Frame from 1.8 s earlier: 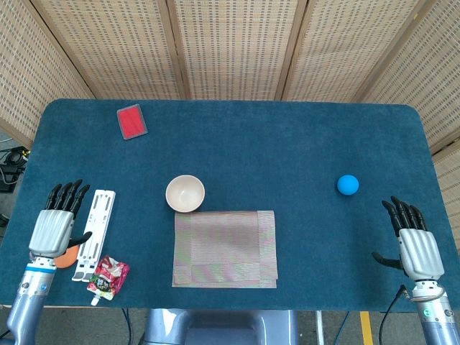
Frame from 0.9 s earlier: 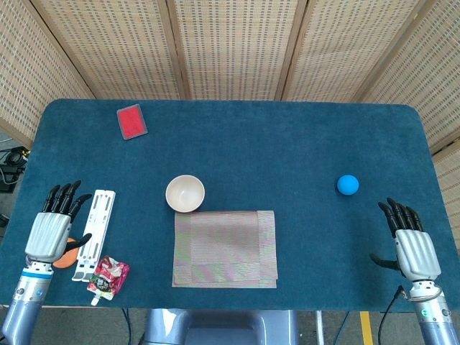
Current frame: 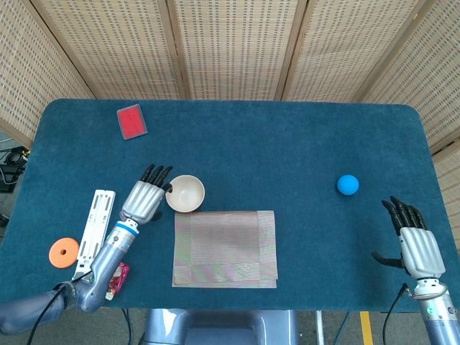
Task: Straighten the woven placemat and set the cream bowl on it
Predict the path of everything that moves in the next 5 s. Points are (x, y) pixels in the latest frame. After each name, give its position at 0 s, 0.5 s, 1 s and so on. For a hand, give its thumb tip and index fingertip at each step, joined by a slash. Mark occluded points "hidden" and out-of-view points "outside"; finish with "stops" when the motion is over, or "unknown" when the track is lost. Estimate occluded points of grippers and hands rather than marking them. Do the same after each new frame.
cream bowl: (185, 193) (187, 192) (176, 184) (146, 176) (109, 172) (103, 172) stops
left robot hand: (160, 214)/(171, 190) (185, 211)/(194, 196) (172, 202)/(179, 189) (142, 197)/(147, 184) (107, 200)/(109, 185) (104, 203)/(108, 173) (124, 206)/(129, 184) (157, 252)/(165, 245) (155, 272)/(164, 264) (164, 278)/(172, 272) (171, 282)/(179, 276)
right robot hand: (373, 254)/(382, 201) (380, 250)/(393, 197) (380, 250)/(393, 197) (379, 251)/(391, 198) stops

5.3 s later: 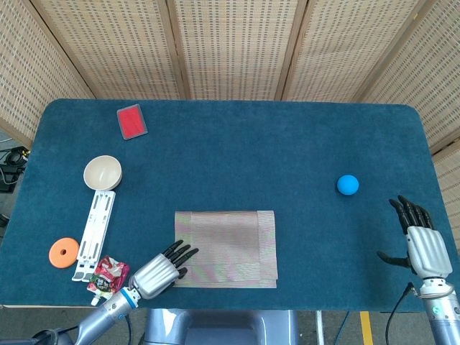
woven placemat: (225, 249) (226, 249) (225, 246) (222, 241) (224, 224) (224, 215) stops
left robot hand: (173, 283)/(182, 276) (179, 283)/(187, 277) (178, 256)/(186, 248) (177, 210)/(184, 200) (175, 172)/(181, 153) (162, 171)/(166, 131) (131, 192)/(132, 148) (75, 236)/(68, 184) (63, 248)/(54, 195) (63, 247)/(54, 194) (62, 244)/(53, 192)
right robot hand: (378, 252)/(390, 200) (379, 253)/(391, 201) (382, 251)/(396, 198) (386, 248)/(401, 196) (386, 247)/(401, 195) (384, 248)/(398, 197) (380, 250)/(392, 199) (369, 256)/(377, 204) (326, 273)/(325, 222) (277, 287)/(269, 238) (266, 289)/(259, 240)

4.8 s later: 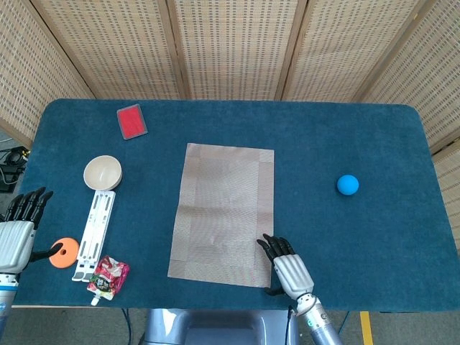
right robot hand: (265, 290)/(257, 241) (267, 289)/(262, 240) (268, 291)/(264, 243) (267, 292)/(264, 243) (265, 290)/(263, 241) (267, 291)/(266, 243) (264, 289)/(264, 241) (259, 284)/(258, 237) (254, 277)/(256, 247) (254, 272)/(258, 260) (261, 271)/(264, 263)

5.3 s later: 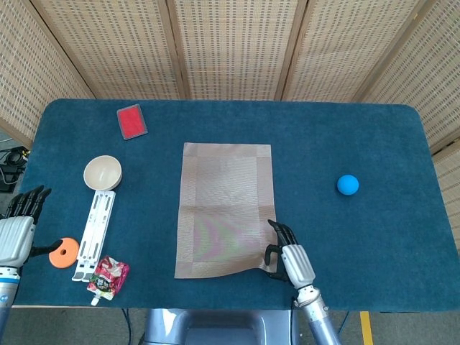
woven placemat: (226, 211) (242, 209) (258, 209) (273, 211) stops
left robot hand: (62, 241)/(50, 189) (63, 242)/(53, 190) (71, 243)/(64, 191) (81, 243)/(78, 192) (103, 227)/(107, 178) (142, 205)/(155, 165) (175, 195)/(191, 160) (193, 192)/(207, 166) (200, 193)/(214, 169) (205, 194)/(219, 171) (204, 192)/(218, 171)
right robot hand: (264, 271)/(267, 263) (297, 254)/(300, 246) (326, 233)/(330, 216) (350, 211)/(357, 182) (366, 224)/(384, 178) (370, 229)/(391, 181) (376, 227)/(402, 178) (381, 225)/(409, 175) (383, 225)/(413, 174) (386, 224)/(417, 173) (383, 226)/(414, 175)

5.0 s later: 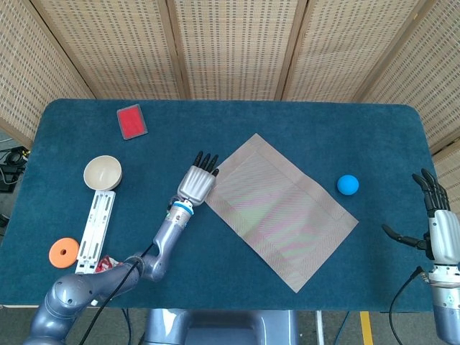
woven placemat: (277, 211) (277, 211) (276, 211) (269, 212) (261, 222) (254, 235) (251, 241) stops
left robot hand: (204, 192)/(218, 171) (206, 191)/(217, 175) (207, 190)/(214, 179) (201, 194)/(208, 183) (197, 222)/(204, 212) (196, 259)/(205, 251) (196, 274)/(211, 262) (177, 272)/(201, 245) (128, 245)/(147, 209) (91, 209)/(97, 185) (86, 194)/(88, 183)
right robot hand: (383, 226)/(413, 175) (385, 225)/(416, 175) (385, 225)/(416, 174) (383, 227)/(414, 176) (381, 229)/(411, 178) (379, 230)/(408, 179) (376, 230)/(405, 179) (373, 234)/(398, 183) (367, 239)/(389, 187) stops

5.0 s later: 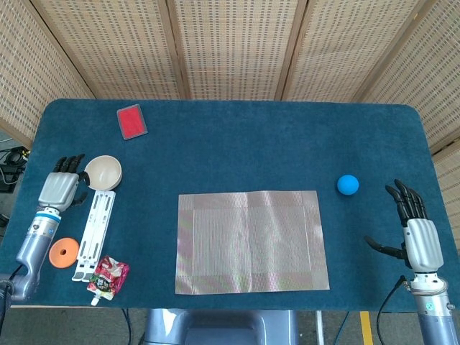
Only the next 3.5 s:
cream bowl: (103, 172) (105, 172) (122, 173) (181, 190) (230, 220) (238, 233) (232, 232) (231, 232)
left robot hand: (86, 194)/(88, 183) (102, 193)/(105, 185) (116, 194)/(119, 185) (160, 208)/(168, 197) (210, 230)/(217, 225) (213, 246)/(230, 224) (173, 238)/(190, 200) (118, 237)/(123, 193)
right robot hand: (365, 237)/(386, 187) (364, 238)/(385, 187) (365, 237)/(386, 187) (367, 236)/(388, 185) (371, 235)/(395, 184) (372, 236)/(396, 185) (369, 244)/(386, 191) (366, 249)/(375, 197)

